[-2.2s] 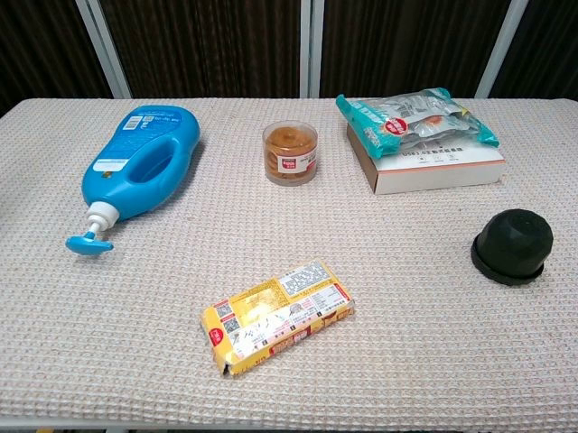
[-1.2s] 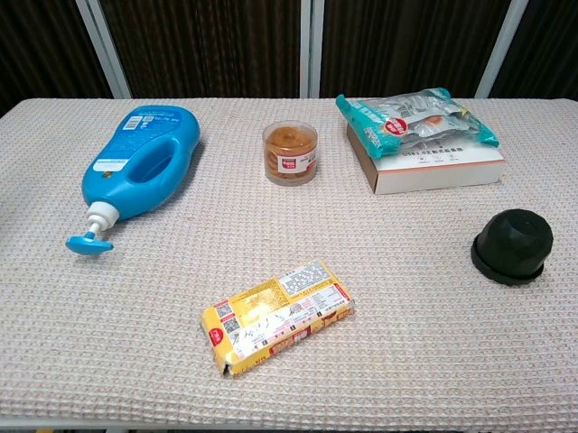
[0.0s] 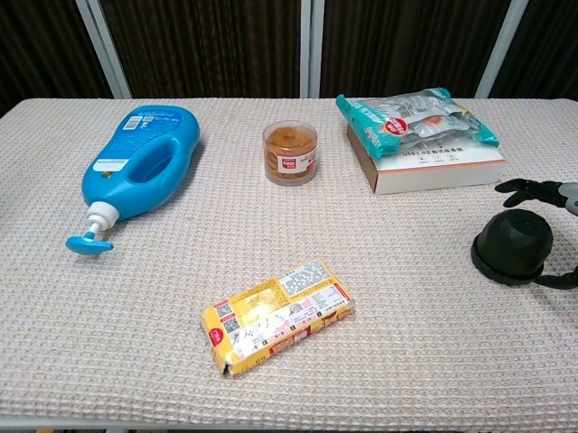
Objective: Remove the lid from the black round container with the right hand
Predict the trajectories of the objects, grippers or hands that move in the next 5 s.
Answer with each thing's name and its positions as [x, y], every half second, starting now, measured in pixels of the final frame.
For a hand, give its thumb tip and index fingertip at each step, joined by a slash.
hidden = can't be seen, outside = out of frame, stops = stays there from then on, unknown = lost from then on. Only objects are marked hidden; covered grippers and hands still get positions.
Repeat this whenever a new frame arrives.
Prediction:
black dome-shaped lid: [514, 244] [514, 244] [514, 244] [514, 244] [523, 221] [552, 91] [558, 85] hidden hidden [551, 94] [457, 115]
black round container base with dice: [508, 257] [508, 257] [508, 257] [508, 257] [514, 234] [547, 102] [554, 98] hidden hidden [545, 111] [450, 132]
right robot hand: [534, 279]/[496, 189] [524, 285]/[483, 196] [518, 283]/[480, 196] [514, 283]/[479, 195] [521, 261]/[489, 189] outside [564, 179]/[522, 110] outside outside [561, 140]/[523, 67] [462, 161]/[426, 86]

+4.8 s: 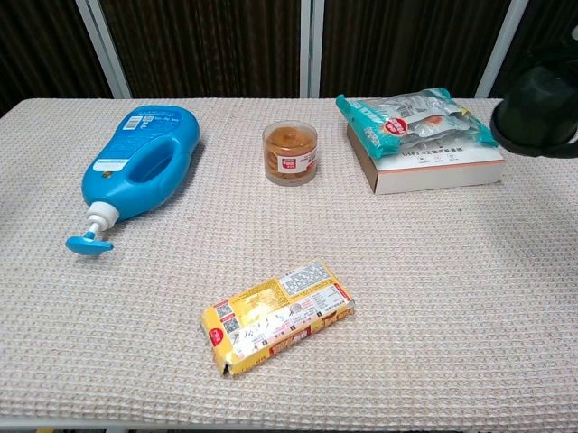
black dome-shaped lid: [537, 107] [407, 122] [535, 118] [531, 110] [451, 140] [532, 176] [524, 207] [521, 226] [526, 236] [525, 234] [535, 217]
black round container base with dice: [530, 124] [400, 140] [525, 135] [524, 128] [442, 158] [521, 190] [515, 220] [513, 239] [517, 250] stops
right robot hand: [543, 152]/[508, 82] [411, 169]/[374, 93] [539, 163]/[502, 98] [542, 155]/[502, 87] [454, 185]/[417, 118] [534, 217]/[496, 156] [525, 245]/[490, 189] [526, 262]/[487, 202] [537, 270]/[488, 188] [540, 258]/[498, 188] [537, 245]/[509, 190]

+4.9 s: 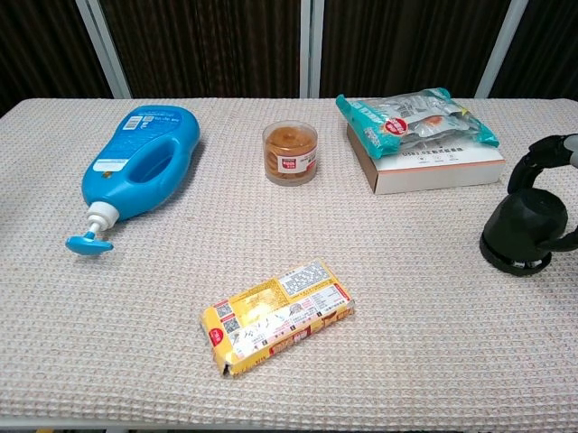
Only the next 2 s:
black dome-shaped lid: [525, 226] [575, 181] [575, 217] [574, 238] [574, 238]

